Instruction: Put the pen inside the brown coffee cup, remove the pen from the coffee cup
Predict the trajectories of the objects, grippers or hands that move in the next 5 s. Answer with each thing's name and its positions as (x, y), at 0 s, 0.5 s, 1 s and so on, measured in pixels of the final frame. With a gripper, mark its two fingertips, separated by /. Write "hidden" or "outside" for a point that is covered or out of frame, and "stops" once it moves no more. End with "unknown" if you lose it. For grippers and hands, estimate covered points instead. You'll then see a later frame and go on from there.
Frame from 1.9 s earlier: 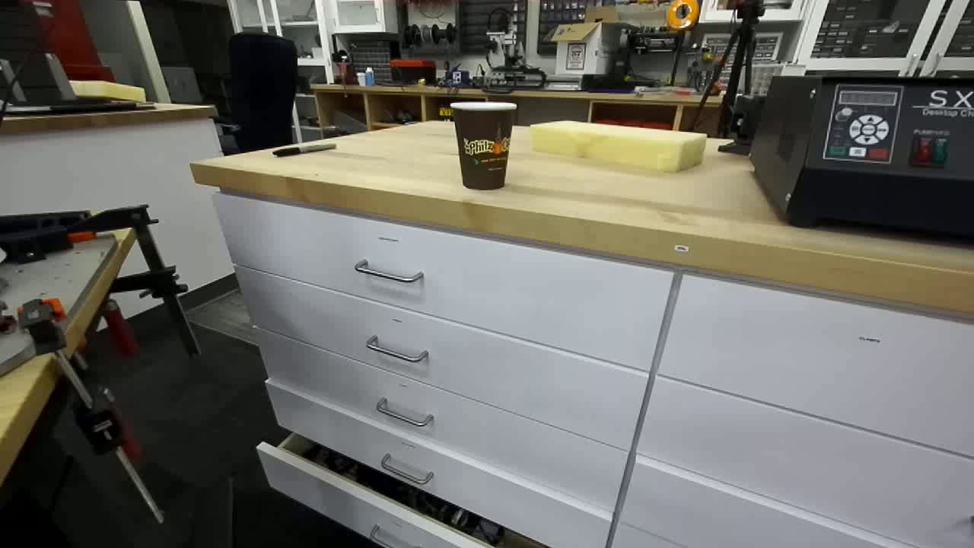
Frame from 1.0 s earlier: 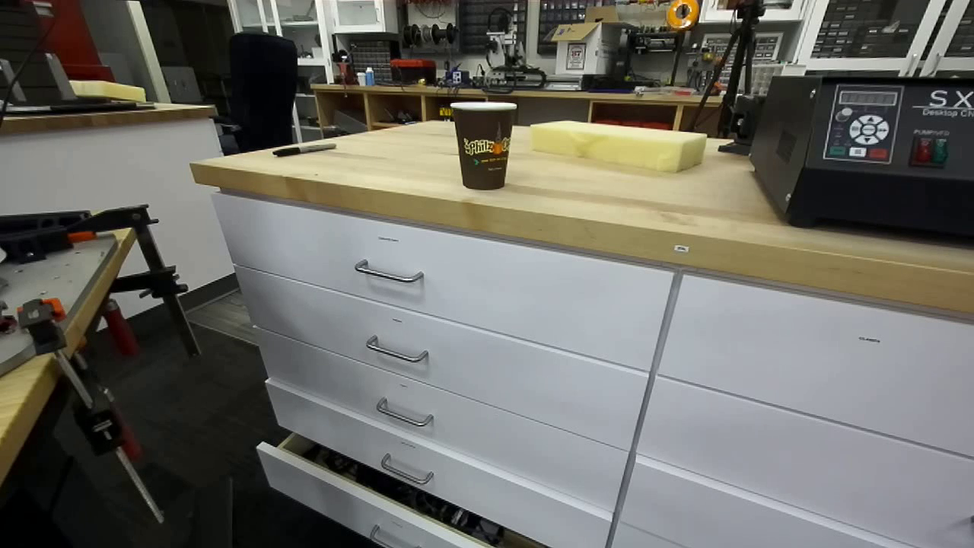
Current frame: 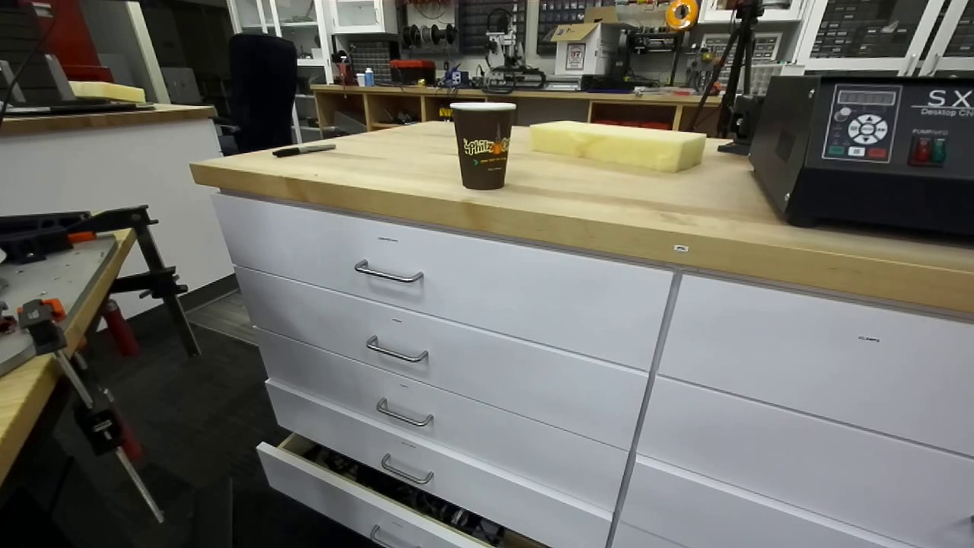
black and gray marker pen: (304, 149) (304, 149) (304, 149) (304, 149) (304, 149) (304, 149) (304, 149) (302, 149) (299, 147) (318, 130) (347, 90)
black robot gripper: outside outside outside (214, 81)/(273, 78) (230, 111)/(290, 108) (242, 135)/(300, 132) (256, 151)/(303, 149) (274, 155)/(299, 154) (287, 153)/(297, 152) (302, 136)/(313, 134) (335, 92)/(347, 89)

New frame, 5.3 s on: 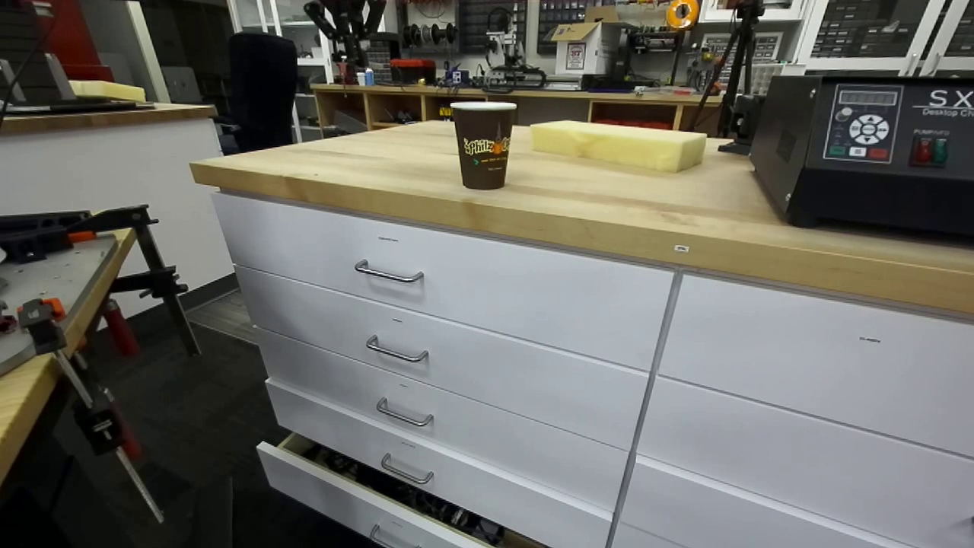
black and gray marker pen: (362, 68) (399, 34) (422, 24) (438, 28) (445, 47) (443, 84) (453, 104) (461, 111) (469, 112) (480, 132) (478, 135)
black robot gripper: (353, 68)/(365, 65) (386, 34)/(397, 27) (408, 21)/(417, 13) (424, 23)/(433, 15) (431, 41)/(442, 33) (429, 77)/(440, 69) (432, 87)/(443, 81) (439, 91)/(451, 85) (449, 93)/(460, 87) (433, 80)/(495, 59) (423, 49)/(458, 53)

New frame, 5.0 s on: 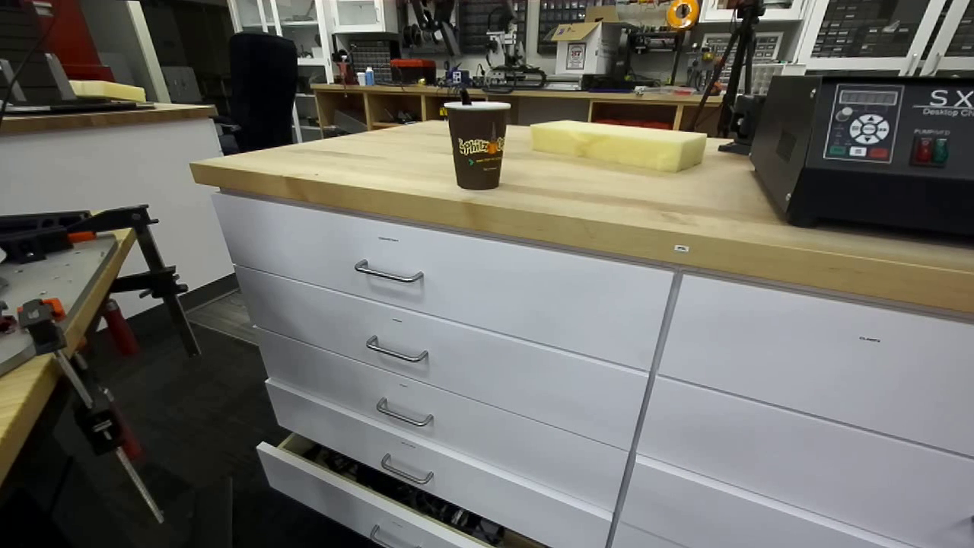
black robot gripper: (423, 49)/(458, 53) (420, 13)/(445, 18) (424, 9)/(444, 17) (427, 8)/(444, 18) (429, 16)/(447, 27) (430, 41)/(450, 52) (435, 67)/(453, 75) (440, 84)/(454, 89) stops

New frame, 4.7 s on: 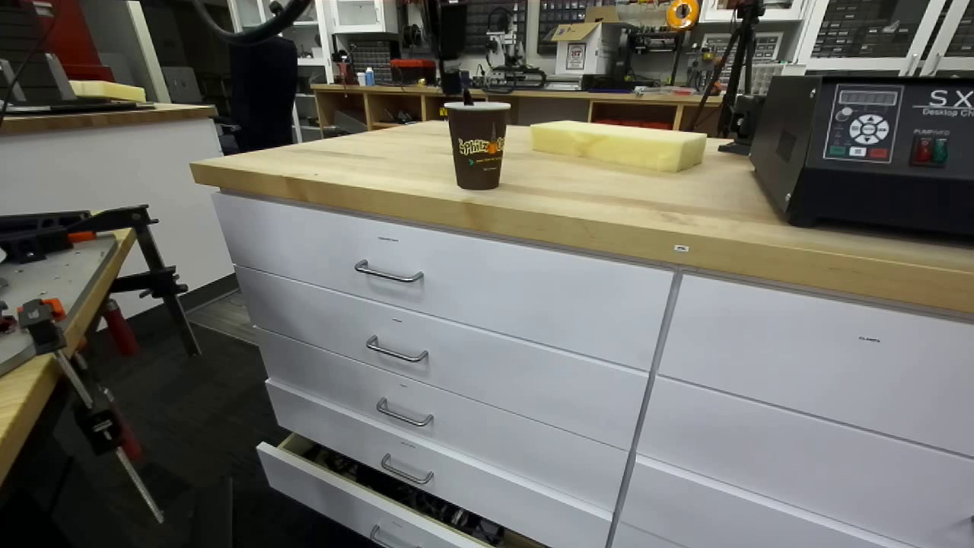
black and gray marker pen: (478, 135) (478, 135) (478, 135) (478, 135) (478, 135) (478, 135) (478, 135) (476, 130) (474, 123) (473, 102) (484, 78)
black robot gripper: (441, 88)/(453, 94) (445, 85)/(455, 89) (449, 75)/(461, 79) (448, 76)/(467, 78) (446, 77)/(473, 76) (450, 90)/(466, 92) (453, 94)/(463, 94) (452, 88)/(461, 88) (451, 81)/(460, 80) (452, 61)/(461, 60) (463, 37)/(472, 33)

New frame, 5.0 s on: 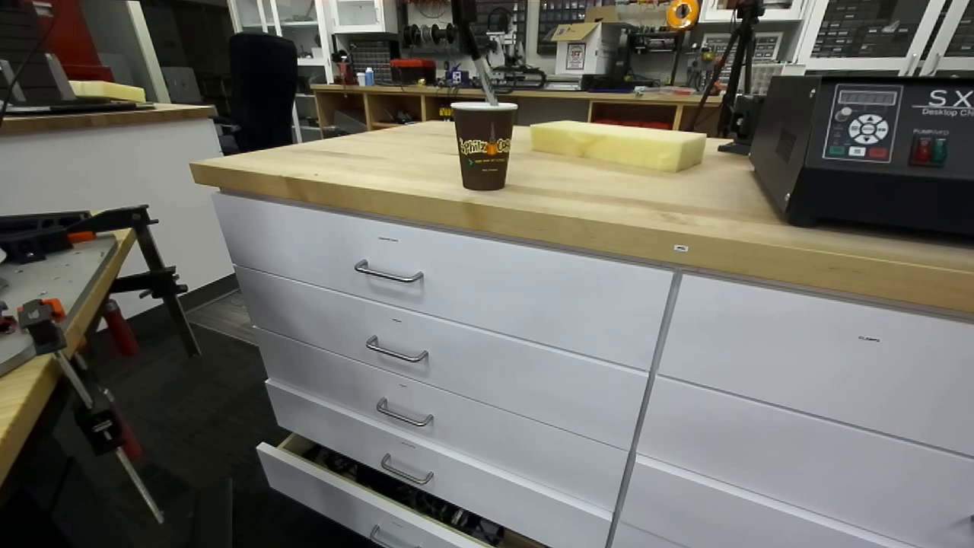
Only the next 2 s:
black and gray marker pen: (484, 78) (485, 43) (428, 50) (364, 57) (321, 149)
black robot gripper: (463, 37)/(472, 33) (463, 7)/(472, 2) (408, 11)/(417, 6) (345, 15)/(357, 12) (301, 33)/(321, 37)

